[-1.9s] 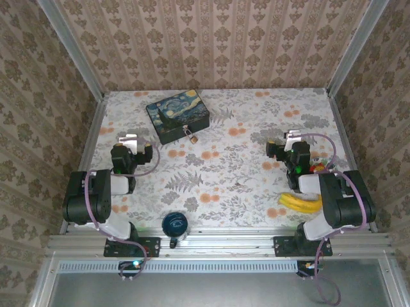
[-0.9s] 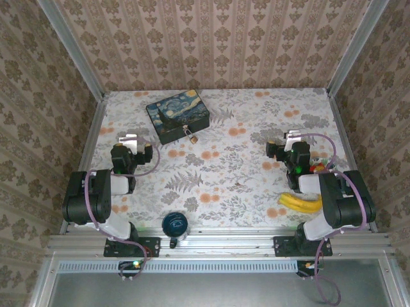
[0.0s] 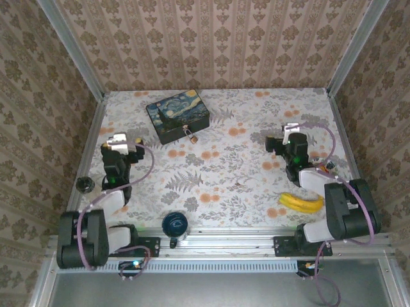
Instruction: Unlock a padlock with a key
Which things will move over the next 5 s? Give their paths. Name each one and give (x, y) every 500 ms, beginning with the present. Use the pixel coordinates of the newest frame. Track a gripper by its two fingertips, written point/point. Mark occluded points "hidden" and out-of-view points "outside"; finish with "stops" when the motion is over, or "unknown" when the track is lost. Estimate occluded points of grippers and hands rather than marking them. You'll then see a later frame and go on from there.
small metal key: (240, 185) (240, 185) (240, 185) hidden hidden (240, 185) (240, 185) hidden hidden hidden (236, 175)
robot's left gripper: (113, 141)/(137, 138) (108, 144)/(132, 137) (115, 152)/(136, 144) (119, 153)/(139, 144) stops
robot's right gripper: (271, 136)/(294, 136) (253, 151)/(274, 145) (253, 174)/(265, 169) (245, 185)/(256, 180) (237, 187)/(247, 181) (233, 181)/(243, 176) (234, 176)/(245, 171) (241, 185)/(253, 179) (239, 186)/(250, 180) (235, 176)/(244, 173) (233, 166)/(241, 164)

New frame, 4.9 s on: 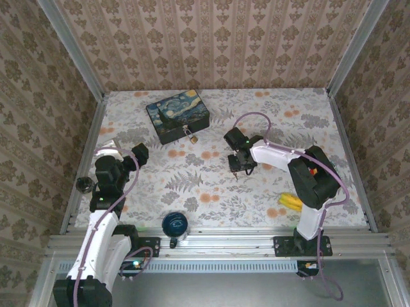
small metal key: (236, 175) (236, 175) (236, 175) (236, 175) (238, 177) (244, 181) (247, 182) (247, 182) hidden hidden (247, 182)
robot's right gripper: (234, 167)/(242, 165) (233, 169)/(240, 165) (231, 172)/(237, 167) (230, 174)/(235, 169) (231, 173)/(235, 170) (235, 171)/(235, 171) (242, 167)/(242, 166) (250, 178)/(258, 177) (246, 181)/(253, 182) (245, 179)/(251, 181) (250, 181)/(256, 183)

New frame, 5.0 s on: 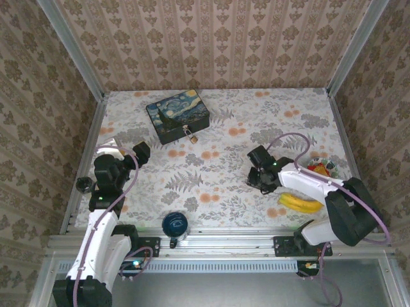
small metal key: (247, 182) (247, 182) (247, 182) hidden hidden hidden hidden hidden hidden (212, 147) (212, 145)
robot's left gripper: (124, 149)/(143, 141) (124, 149)/(143, 141) (124, 148)/(143, 140) (124, 149)/(143, 141) (124, 148)/(143, 140) (124, 148)/(143, 140) (124, 150)/(143, 142) (129, 146)/(147, 140) (167, 142)/(179, 143) (196, 147)/(207, 154) (205, 148)/(212, 155)
robot's right gripper: (251, 182)/(256, 184) (254, 186)/(259, 189) (251, 184)/(255, 187) (248, 180)/(253, 183) (247, 180)/(252, 183) (248, 181)/(249, 182) (245, 172)/(245, 173) (232, 155)/(232, 155) (219, 145)/(220, 145) (213, 140)/(214, 140) (214, 140)/(215, 140)

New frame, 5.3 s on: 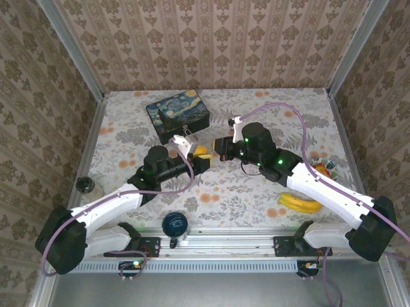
small metal key: (212, 145) (212, 146) (211, 146) hidden hidden hidden (223, 146) (223, 144) (225, 143) (227, 143) (228, 147)
robot's left gripper: (208, 149)/(214, 155) (212, 148)/(216, 153) (216, 147)/(216, 147) (207, 148)/(207, 148) (206, 145)/(206, 146) (222, 147)/(222, 147) (221, 144)/(221, 144) (218, 143)/(219, 143) (217, 140)/(219, 146) (183, 139)/(203, 161) (147, 130)/(170, 135)
robot's right gripper: (213, 141)/(214, 141) (213, 142)/(213, 142) (212, 142)/(212, 142) (210, 145)/(212, 145) (221, 145)/(228, 144) (223, 148)/(230, 149) (223, 147)/(229, 149) (221, 145)/(223, 146) (223, 144)/(223, 144) (230, 140)/(230, 140) (230, 146)/(230, 146)

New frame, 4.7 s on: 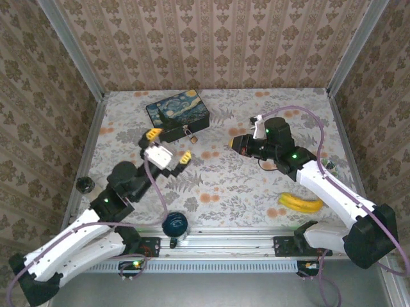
small metal key: (227, 145) (228, 149) (226, 146) (218, 142) (210, 139) (208, 138) (207, 139) (206, 140) (206, 148) (209, 163) (211, 171)
robot's left gripper: (162, 131)/(188, 149) (151, 139)/(170, 137) (166, 140)/(176, 137) (194, 146)/(201, 145) (203, 141)/(207, 140) (205, 138)/(207, 138) (205, 138)/(206, 138) (205, 136)/(205, 136) (196, 134)/(196, 134) (213, 161)/(213, 161) (211, 168)/(211, 168)
robot's right gripper: (230, 142)/(230, 142) (231, 147)/(231, 147) (230, 143)/(230, 143) (224, 136)/(224, 136) (213, 137)/(214, 137) (210, 138)/(210, 138) (209, 138)/(209, 138) (208, 137)/(208, 137) (219, 140)/(225, 138) (229, 155)/(238, 145) (219, 166)/(222, 156)

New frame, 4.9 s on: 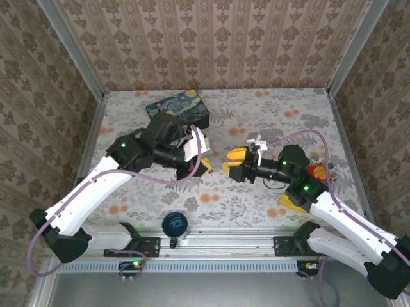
small metal key: (211, 171) (210, 169) (209, 167) (209, 165) (207, 164) (207, 163) (219, 150) (242, 150) (242, 153) stops
robot's left gripper: (211, 168)/(211, 168) (208, 164)/(208, 164) (209, 164)/(209, 164) (209, 163)/(209, 163) (206, 162)/(206, 162) (197, 140)/(206, 160) (167, 127)/(189, 137) (158, 139)/(181, 139) (161, 146)/(182, 142) (178, 147)/(200, 142) (180, 143)/(201, 138)
robot's right gripper: (223, 164)/(228, 155) (210, 170)/(212, 161) (207, 171)/(209, 164) (206, 170)/(207, 166) (207, 167)/(207, 167) (207, 165)/(208, 164) (221, 151)/(221, 151) (243, 153)/(243, 153) (243, 158)/(244, 159) stops

